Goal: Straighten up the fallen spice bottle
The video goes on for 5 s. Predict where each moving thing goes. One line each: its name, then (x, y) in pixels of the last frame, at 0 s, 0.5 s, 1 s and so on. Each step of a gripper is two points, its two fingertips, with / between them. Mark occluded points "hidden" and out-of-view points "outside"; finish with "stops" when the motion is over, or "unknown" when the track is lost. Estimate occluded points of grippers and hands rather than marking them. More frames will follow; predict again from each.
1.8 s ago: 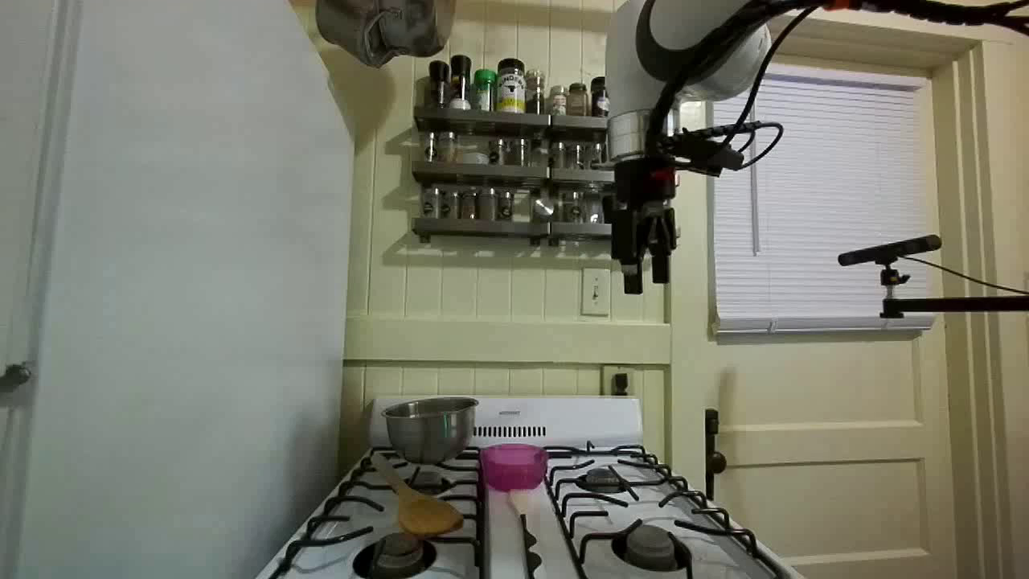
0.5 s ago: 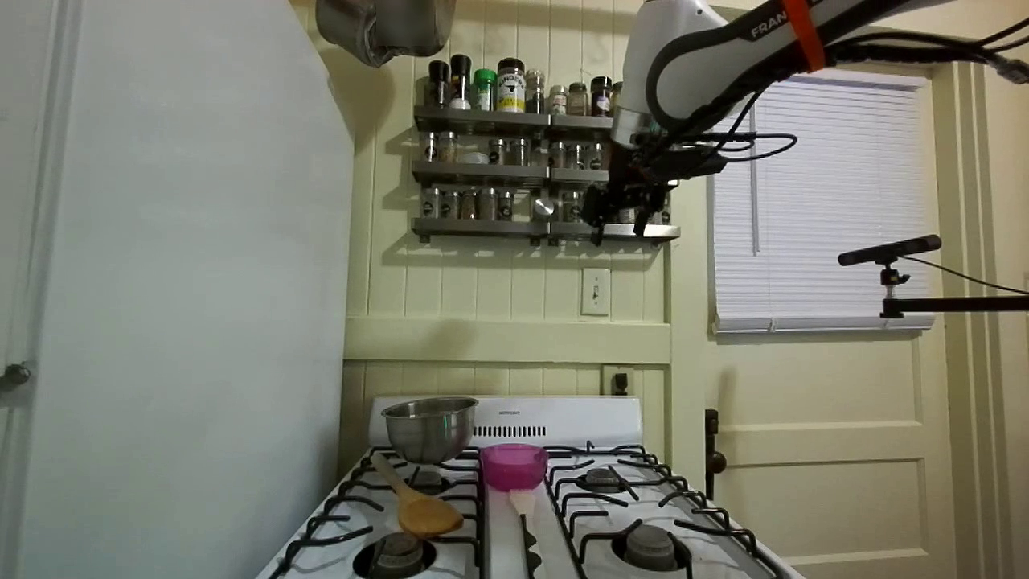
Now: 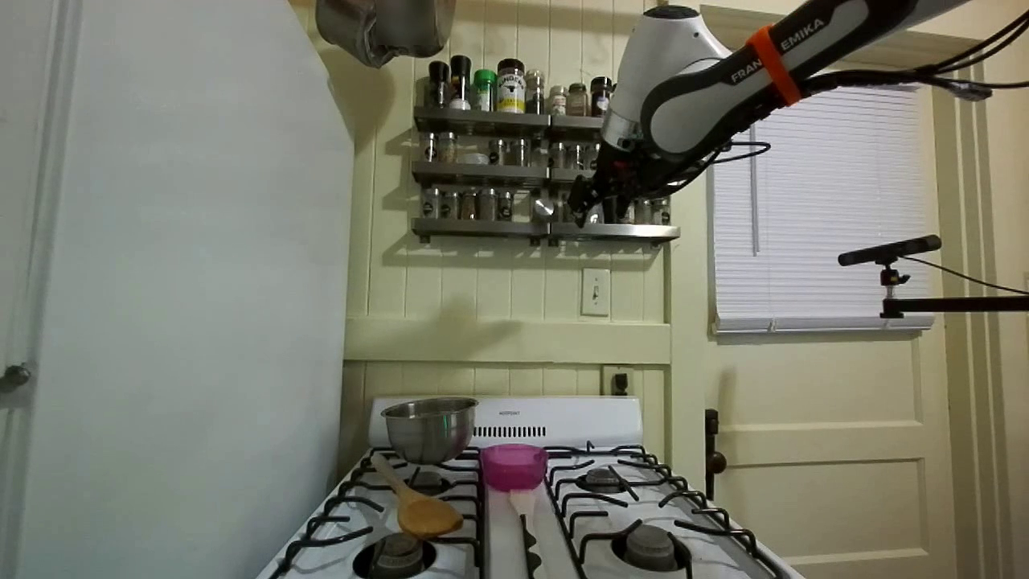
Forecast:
gripper: (617, 215)/(580, 225) (621, 215)/(583, 224) (614, 214)/(574, 221) (596, 211)/(557, 216) (579, 208)/(541, 210) (571, 205)/(533, 206) (567, 208)/(529, 209) (556, 199)/(519, 205) (563, 197)/(526, 205) (557, 188)/(519, 196) (564, 185)/(525, 191)

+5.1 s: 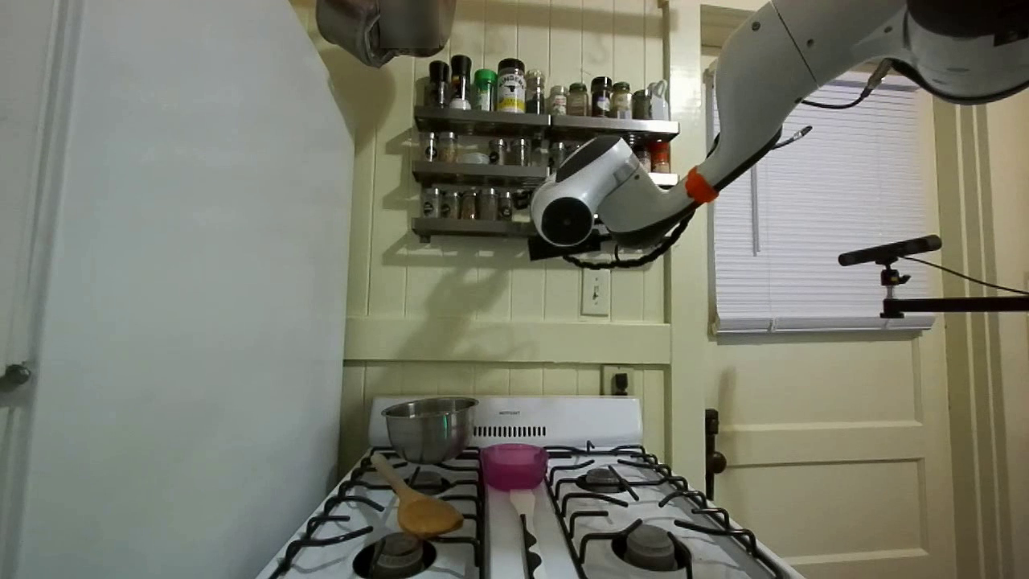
gripper: (565, 187)/(526, 193) (574, 200)/(534, 206) (554, 191)/(514, 196) (565, 197)/(525, 203) (571, 202)/(532, 208) (567, 204)/(529, 210) (559, 206)/(531, 210) (552, 207)/(530, 210) (549, 197)/(529, 200) (545, 180)/(524, 182) (549, 191)/(529, 192)

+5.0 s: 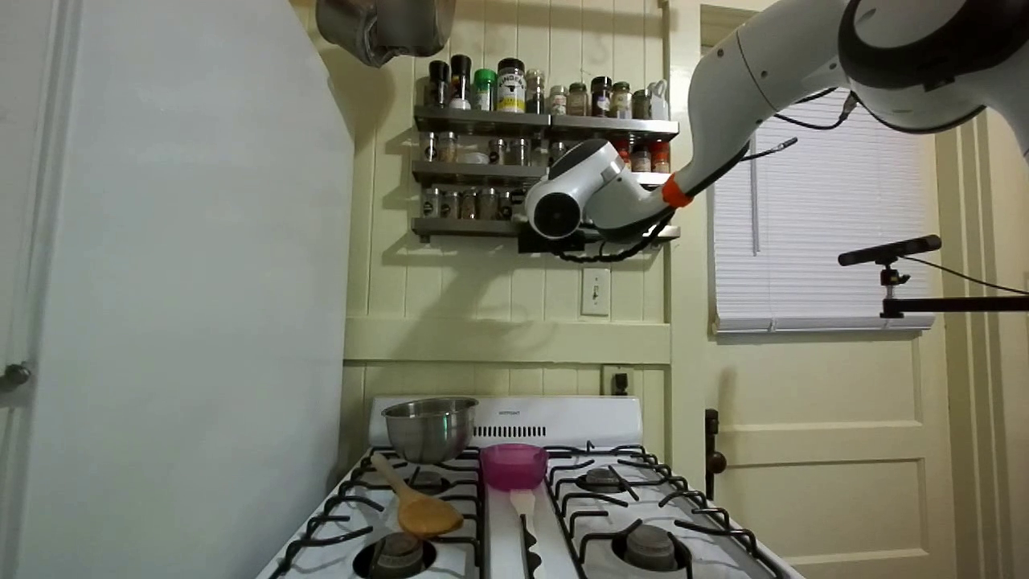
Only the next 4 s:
gripper: (549, 191)/(529, 192) (551, 192)/(531, 192) (552, 193)/(532, 192) (551, 196)/(532, 194) (549, 197)/(529, 195) (545, 203)/(508, 201) (538, 190)/(498, 188) (536, 172)/(492, 161) (584, 126)/(536, 101)

